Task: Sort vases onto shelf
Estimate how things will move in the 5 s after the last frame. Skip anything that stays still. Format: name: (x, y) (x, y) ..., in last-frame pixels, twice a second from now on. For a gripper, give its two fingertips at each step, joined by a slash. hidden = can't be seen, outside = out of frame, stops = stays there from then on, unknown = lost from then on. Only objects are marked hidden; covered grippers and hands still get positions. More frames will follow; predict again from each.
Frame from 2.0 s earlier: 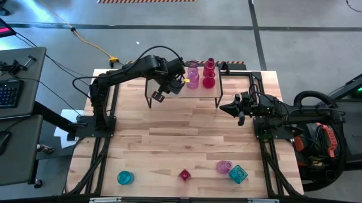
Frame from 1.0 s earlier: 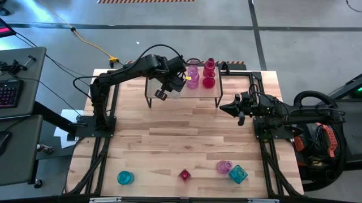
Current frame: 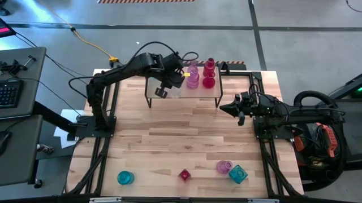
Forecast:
robot's left gripper: (176, 81)/(175, 83) (159, 87)/(158, 89) (145, 101)/(145, 103) (136, 126)/(137, 128) (122, 143)/(123, 147) (119, 158)/(120, 162) (120, 161)/(120, 164) (122, 175)/(123, 178) (119, 175)/(121, 178) (122, 173)/(123, 176) (125, 174)/(125, 174)

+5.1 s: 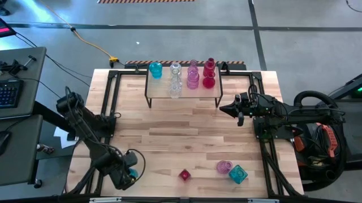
teal round vase: (130, 175) (143, 161) (145, 134) (146, 108) (148, 81) (151, 83) (153, 82) (152, 81) (153, 82) stops
robot's left gripper: (126, 173)/(126, 173) (138, 156)/(138, 156) (145, 126)/(146, 126) (139, 96)/(139, 97) (141, 79)/(142, 80) (148, 80)/(148, 81) (149, 80)/(149, 81) (149, 79)/(148, 80) (150, 79)/(149, 79) (151, 77)/(150, 78) (152, 76)/(151, 78)

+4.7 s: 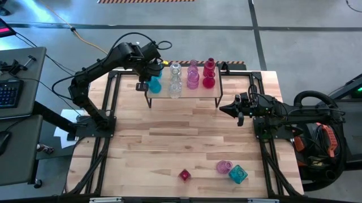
robot's left gripper: (151, 77)/(150, 78) (153, 76)/(152, 78) (154, 75)/(154, 77) (155, 72)/(154, 76) (154, 70)/(154, 74) (155, 70)/(154, 75) (155, 67)/(155, 72) (156, 68)/(155, 73) (155, 68)/(154, 73) stops

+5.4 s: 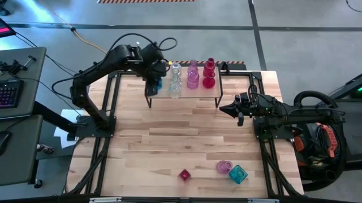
robot's left gripper: (161, 80)/(161, 85) (164, 84)/(165, 88) (167, 93)/(167, 97) (172, 97)/(172, 101) (174, 98)/(174, 102) (173, 96)/(174, 100) (175, 98)/(176, 102) (176, 97)/(176, 102) (175, 95)/(176, 100) (180, 97)/(180, 101) (170, 85)/(171, 90)

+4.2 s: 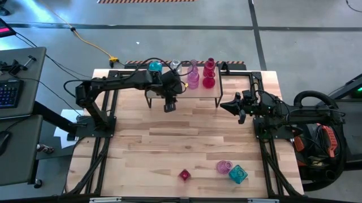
robot's left gripper: (176, 96)/(177, 101) (179, 93)/(179, 98) (163, 80)/(164, 85) (152, 73)/(154, 78) (146, 69)/(149, 75) (146, 69)/(148, 74) (142, 72)/(144, 77) stops
robot's right gripper: (220, 105)/(220, 105) (220, 105)/(220, 105) (220, 105)/(220, 105) (221, 104)/(221, 104) (214, 116)/(214, 116) (221, 127)/(221, 127) (232, 132)/(232, 132) (240, 143)/(240, 143) (235, 139)/(235, 139) (229, 146)/(230, 146) (230, 158)/(236, 155)

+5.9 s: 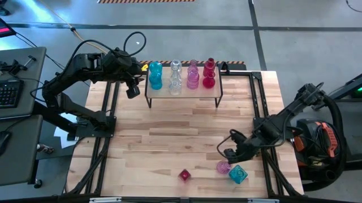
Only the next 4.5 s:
pink ribbed vase: (224, 167) (224, 167) (224, 167) (223, 167) (219, 163) (216, 140) (207, 115) (200, 100) (195, 97) (196, 95)
robot's right gripper: (229, 163)/(235, 162) (232, 164)/(238, 163) (228, 167)/(234, 166) (227, 166)/(227, 166) (224, 161)/(224, 161) (222, 141)/(222, 141) (214, 113)/(214, 113) (209, 98)/(210, 98) (205, 93)/(205, 93) (203, 91)/(203, 91)

